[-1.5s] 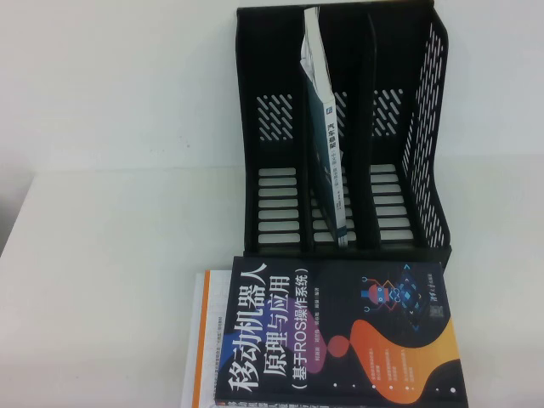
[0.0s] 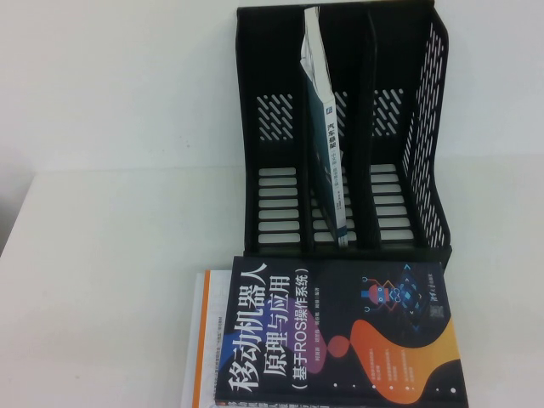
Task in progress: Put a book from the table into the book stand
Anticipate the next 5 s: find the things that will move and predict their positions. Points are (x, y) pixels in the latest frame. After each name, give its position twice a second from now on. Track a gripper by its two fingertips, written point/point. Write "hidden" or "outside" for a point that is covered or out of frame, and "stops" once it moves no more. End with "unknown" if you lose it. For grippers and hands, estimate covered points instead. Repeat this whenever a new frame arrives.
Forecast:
dark book with orange cover art: (339, 332) (339, 332) (339, 332) (339, 332) (339, 332) (339, 332) (339, 332) (339, 332) (339, 332) (328, 332) (301, 331)
robot's left gripper: outside outside outside (130, 309)/(130, 309) (173, 288)/(173, 288) (94, 279)/(94, 279) (138, 312)/(139, 312) (136, 305)/(143, 302) (131, 282)/(152, 276) (133, 284)/(148, 280) (133, 286)/(148, 281)
robot's right gripper: outside outside outside outside (539, 328)/(539, 328) (526, 355)/(526, 355) (489, 334)/(489, 334) (487, 329)/(487, 329) (468, 333)/(468, 333) (457, 340)/(457, 340) (425, 341)/(425, 341)

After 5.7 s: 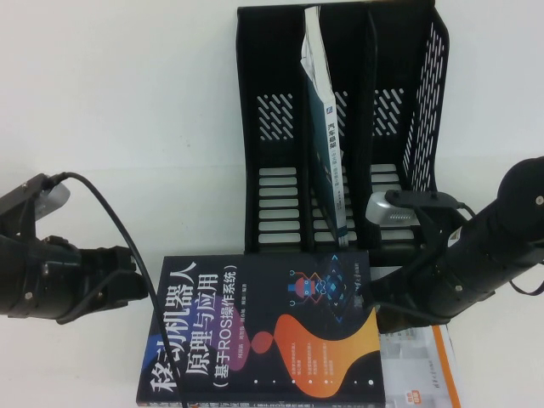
dark book with orange cover art: (264, 330) (255, 330) (246, 330) (240, 331) (236, 331) (233, 330) (230, 330) (219, 316) (207, 288) (191, 204) (171, 113)
robot's left gripper: (136, 295)/(152, 288) (123, 285)/(152, 266) (89, 276)/(114, 252) (106, 314)/(121, 287) (122, 324)/(135, 293) (157, 331)/(171, 302) (179, 337)/(193, 314) (184, 324)/(187, 318) (162, 282)/(167, 277) (145, 235)/(150, 230) (140, 85)/(148, 79)
robot's right gripper: (379, 327)/(380, 327) (371, 328)/(371, 328) (363, 332)/(363, 332) (351, 320)/(351, 320) (352, 321)/(352, 321) (348, 321)/(349, 321) (344, 321)/(345, 321) (348, 322)/(348, 322) (386, 310)/(386, 310) (431, 278)/(431, 278) (530, 236)/(531, 236)

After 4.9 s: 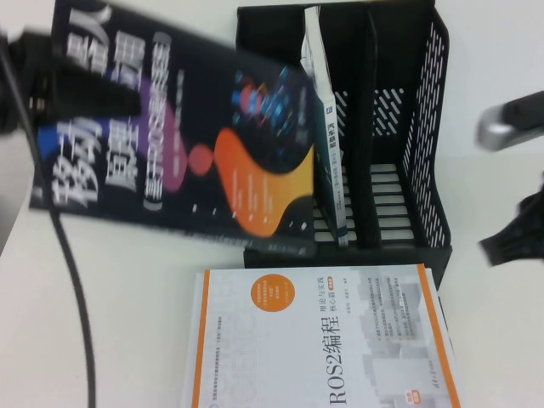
dark book with orange cover art: (177, 131) (153, 40) (183, 67) (209, 97) (225, 129) (239, 140) (247, 148) (254, 153) stops
robot's left gripper: (138, 107)/(145, 101) outside outside (194, 56)/(204, 52) (203, 92)/(213, 88) (224, 113)/(233, 112) (240, 136)/(250, 135) (231, 128)/(264, 125) (221, 11)/(230, 10) outside (94, 82)/(95, 82)
robot's right gripper: (513, 246)/(513, 246) outside outside outside outside outside outside outside outside outside outside

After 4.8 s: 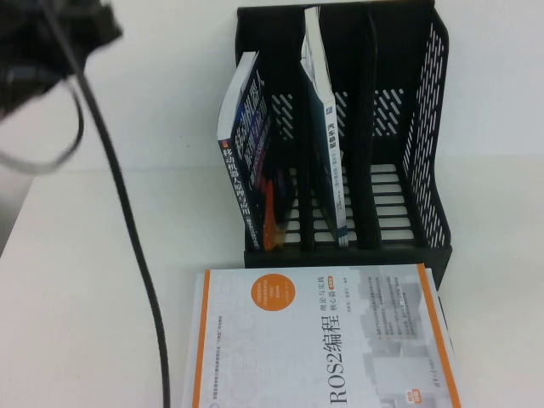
robot's left gripper: (114, 13)/(114, 13) (85, 110)/(85, 110) (85, 112)/(86, 112) (75, 108)/(75, 108) (51, 236)/(51, 236) (16, 306)/(16, 306) (18, 313)/(18, 313) outside (2, 381)/(3, 381) outside outside

